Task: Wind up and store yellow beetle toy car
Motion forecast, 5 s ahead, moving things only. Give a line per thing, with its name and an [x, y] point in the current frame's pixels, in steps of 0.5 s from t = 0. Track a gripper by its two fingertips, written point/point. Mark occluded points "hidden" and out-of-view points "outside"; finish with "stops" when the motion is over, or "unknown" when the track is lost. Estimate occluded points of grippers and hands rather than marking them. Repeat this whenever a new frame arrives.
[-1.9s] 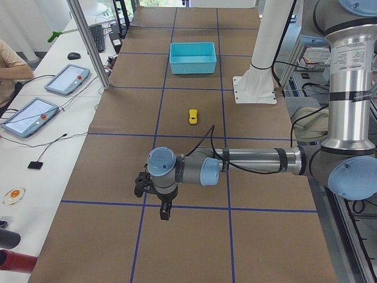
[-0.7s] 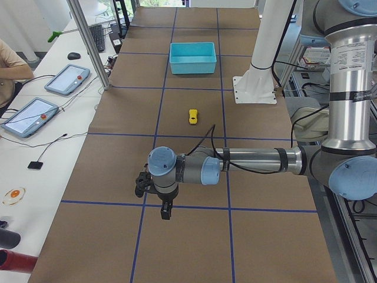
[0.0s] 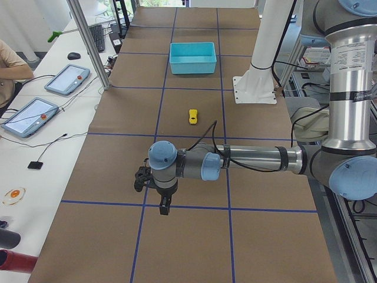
robot's left gripper: [167, 211]/[171, 190] [167, 209]/[172, 188] [167, 210]/[173, 189] [163, 207]/[170, 187] [157, 187]/[166, 170] [147, 154]/[158, 140] [151, 138]/[164, 128] [157, 124]/[170, 116] [164, 111]/[177, 106] [168, 101]/[183, 99] [169, 103]/[184, 104]

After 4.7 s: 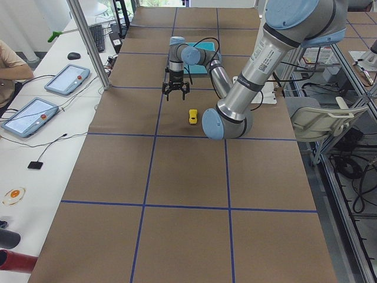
robot's left gripper: [168, 101]/[183, 101] [172, 105]/[186, 106] [181, 108]/[195, 107] [190, 109]/[204, 107] [188, 108]/[203, 108] [187, 109]/[201, 109] [187, 111]/[201, 111] [187, 112]/[201, 113] [188, 113]/[199, 113] [190, 114]/[198, 114] [185, 109]/[192, 110]

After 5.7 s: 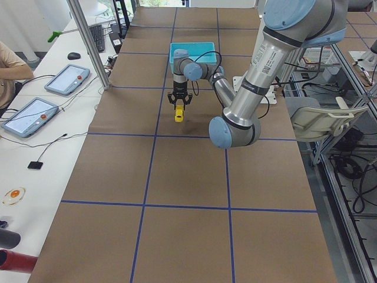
yellow beetle toy car: [179, 114] [179, 118] [180, 121] [179, 124] [179, 127] [178, 129] [179, 131] [179, 134] [179, 136] [179, 139] [179, 143]
robot's left gripper: [176, 110]/[184, 110] [177, 114]/[185, 114] [176, 117]/[184, 117] [176, 120]/[184, 120] [176, 123]/[184, 123] [175, 124]/[183, 125] [175, 126]/[183, 126] [176, 129]/[184, 129] [176, 132]/[184, 132] [176, 135]/[184, 135] [176, 139]/[184, 139]

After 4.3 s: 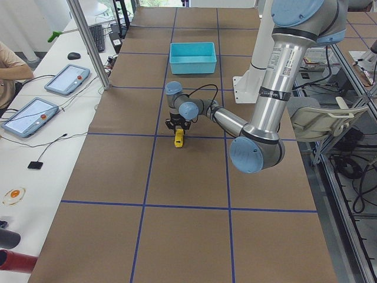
yellow beetle toy car: [179, 138] [179, 141] [179, 145] [179, 148] [179, 149] [179, 151] [179, 153] [178, 156] [177, 158] [178, 155] [183, 131]
robot's left gripper: [176, 133]/[184, 134] [176, 137]/[184, 137] [177, 140]/[185, 141] [177, 142]/[185, 143] [176, 143]/[184, 143] [176, 146]/[184, 147] [175, 148]/[184, 148] [175, 151]/[183, 152] [175, 154]/[183, 155] [173, 155]/[183, 156] [170, 154]/[185, 155]

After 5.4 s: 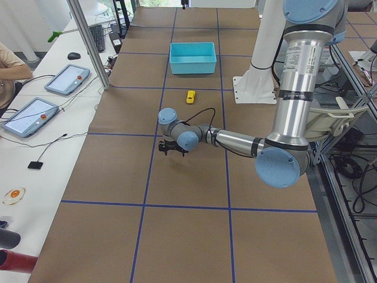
yellow beetle toy car: [191, 97] [194, 84] [195, 78] stops
robot's left gripper: [168, 154]/[183, 156] [158, 159]/[174, 156] [145, 163]/[160, 155] [134, 170]/[146, 156] [132, 180]/[139, 164] [145, 194]/[149, 174] [155, 206]/[157, 185] [157, 210]/[158, 189] stops
robot's right gripper: [185, 10]/[187, 5] [184, 10]/[186, 5] [182, 10]/[184, 5] [179, 7]/[180, 2] [183, 9]/[180, 4] [190, 27]/[182, 23] [201, 45]/[188, 42] [203, 59]/[190, 58] [205, 70]/[192, 70] [203, 71]/[190, 71] [200, 74]/[188, 73]

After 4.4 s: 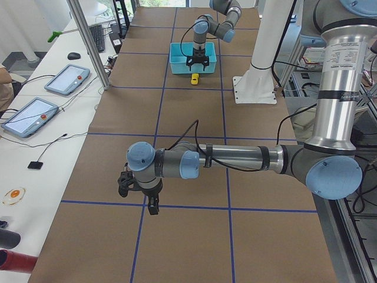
yellow beetle toy car: [195, 78] [195, 78] [195, 78] [195, 78] [195, 79] [194, 79] [187, 56] [187, 51] [190, 54] [192, 57] [193, 60]
robot's right gripper: [203, 71]/[191, 71] [201, 74]/[188, 73] [200, 77]/[187, 76] [200, 78]/[188, 78] [200, 80]/[191, 79] [198, 81]/[192, 81] [192, 63]/[185, 62] [187, 43]/[180, 42] [192, 51]/[186, 51] [195, 59]/[190, 60] [198, 58]/[189, 60]

